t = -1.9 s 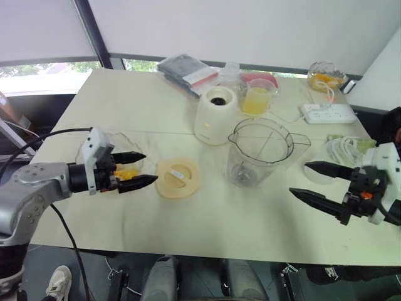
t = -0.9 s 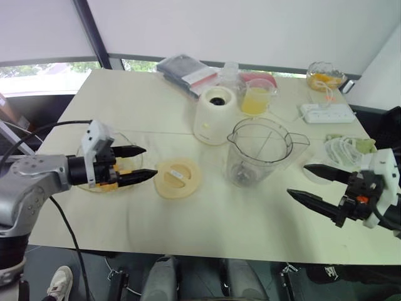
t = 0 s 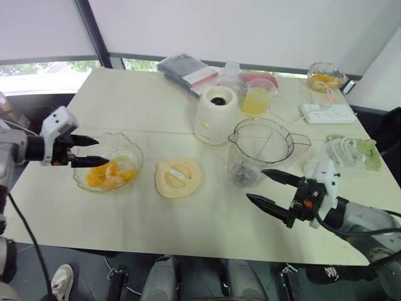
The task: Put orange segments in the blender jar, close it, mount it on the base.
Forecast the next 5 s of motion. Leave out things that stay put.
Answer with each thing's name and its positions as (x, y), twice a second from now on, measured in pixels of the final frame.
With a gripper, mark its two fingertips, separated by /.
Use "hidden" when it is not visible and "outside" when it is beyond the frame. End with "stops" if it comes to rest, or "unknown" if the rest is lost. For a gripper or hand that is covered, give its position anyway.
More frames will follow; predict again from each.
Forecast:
orange segment: (127, 174) (127, 174) (131, 173) (134, 172) (135, 170) (128, 164) (128, 161) (134, 141) (154, 107) (222, 78) (271, 105)
left gripper: (99, 142)/(110, 161) (119, 162)/(123, 182) (125, 165)/(128, 179) (131, 169)/(134, 177) (135, 172)/(137, 175) (127, 160)/(128, 162) (125, 157)/(126, 159) (130, 137)/(131, 139) (154, 97)/(155, 100) (227, 63)/(228, 66) (274, 90)/(275, 94)
right gripper: (246, 194)/(261, 171) (244, 198)/(261, 175) (245, 199)/(264, 177) (246, 200)/(267, 178) (249, 201)/(271, 181) (246, 199)/(268, 176) (243, 197)/(262, 174) (242, 196)/(261, 172) (240, 192)/(258, 169) (240, 191)/(260, 170) (246, 195)/(270, 176)

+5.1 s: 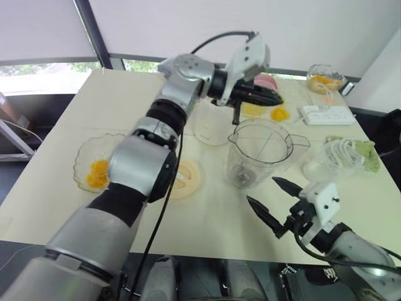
orange segment: (279, 114) (266, 152) (253, 176) stops
clear plastic measuring cup: (331, 161) (331, 161) (331, 161) (331, 161) (331, 161) (331, 161) (331, 161) (330, 159) (329, 157) (328, 157) (322, 159)
left gripper: (282, 98)/(283, 102) (274, 119)/(274, 132) (276, 112)/(273, 139) (296, 93)/(294, 125) (275, 101)/(274, 131) (258, 105)/(258, 135) (244, 107)/(243, 137) (244, 110)/(243, 139) (244, 110)/(243, 139) (241, 108)/(241, 138) (245, 109)/(244, 138)
right gripper: (247, 196)/(272, 177) (280, 199)/(313, 182) (310, 195)/(349, 181) (349, 189)/(398, 186) (352, 181)/(395, 179) (351, 176)/(387, 172) (351, 171)/(382, 166) (352, 167)/(381, 162) (353, 162)/(382, 158) (352, 161)/(381, 157) (336, 172)/(366, 169)

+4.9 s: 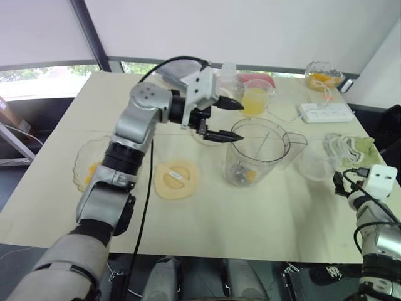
clear plastic measuring cup: (322, 159) (322, 161) (324, 161) (324, 159) (328, 162) (332, 162) (346, 144) (353, 109) (331, 103) (312, 108) (302, 116)
right gripper: (336, 171)/(367, 167) (336, 176)/(366, 174) (342, 177)/(373, 176) (344, 169)/(374, 167) (352, 169)/(365, 164) (358, 169)/(364, 166) (373, 151)/(378, 149) (389, 106)/(394, 103) (370, 92)/(378, 89) (349, 95)/(357, 91) (334, 97)/(342, 92)

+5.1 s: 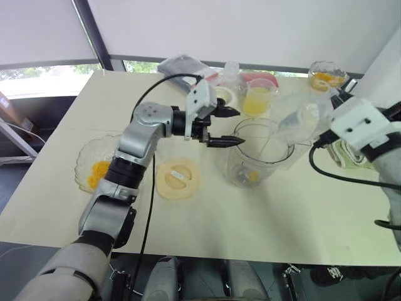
clear plastic measuring cup: (301, 117) (301, 119) (315, 115) (338, 107) (361, 116) (364, 151) (356, 168) (352, 175) (350, 174) (350, 174) (346, 172)
left gripper: (241, 114)/(245, 140) (241, 114)/(246, 140) (242, 115)/(246, 141) (243, 115)/(247, 143) (244, 117)/(248, 144) (242, 117)/(246, 144) (238, 122)/(241, 148) stops
right gripper: (332, 98)/(339, 92) (330, 97)/(336, 91) (346, 98)/(352, 92) (372, 99)/(378, 95) (395, 115)/(400, 112) (390, 156)/(395, 154) (381, 175)/(388, 173) (378, 179)/(385, 177) (375, 178)/(381, 175) (374, 178)/(380, 176) (363, 182)/(382, 177)

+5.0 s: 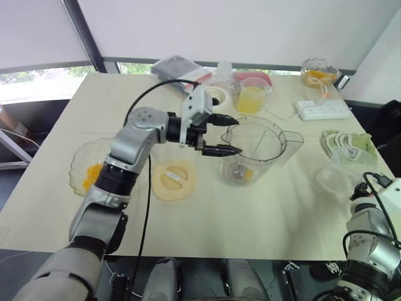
clear plastic measuring cup: (346, 172) (346, 172) (347, 172) (347, 172) (354, 176) (357, 178) stops
left gripper: (239, 124)/(242, 150) (241, 124)/(244, 151) (242, 124)/(246, 151) (232, 121)/(234, 148) (199, 135)/(195, 160) (184, 159)/(173, 180) (185, 168)/(172, 186) (185, 169)/(175, 185) (184, 171)/(176, 184) (183, 174)/(176, 186) (181, 176)/(179, 182)
right gripper: (363, 182)/(382, 177) (363, 184)/(387, 179) (362, 192)/(385, 186) (331, 180)/(348, 181) (274, 185)/(286, 179) (250, 185)/(261, 177) (252, 187)/(265, 180) (252, 186)/(265, 179) (250, 186)/(262, 180) (246, 187)/(259, 181) (245, 187)/(258, 183)

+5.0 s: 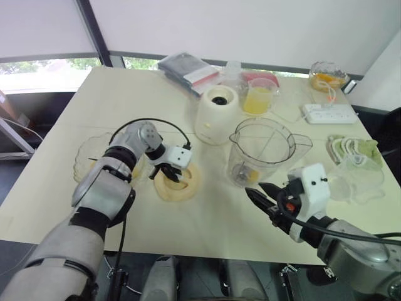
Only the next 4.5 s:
cream blender lid: (177, 181) (184, 160) (210, 113) (240, 106) (264, 108) (266, 116) (269, 125) (268, 129) (264, 137) (265, 143)
left gripper: (181, 176)/(179, 182) (187, 155)/(186, 162) (211, 107)/(212, 116) (241, 99)/(242, 109) (263, 100)/(264, 111) (266, 108)/(267, 119) (269, 116)/(270, 128) (269, 120)/(269, 131) (267, 129)/(265, 139) (268, 135)/(266, 145)
right gripper: (245, 187)/(258, 183) (262, 192)/(275, 187) (279, 189)/(293, 185) (283, 176)/(305, 173) (285, 165)/(311, 163) (283, 161)/(308, 157) (281, 156)/(305, 151) (285, 153)/(301, 150) (288, 155)/(298, 152) (291, 159)/(298, 156)

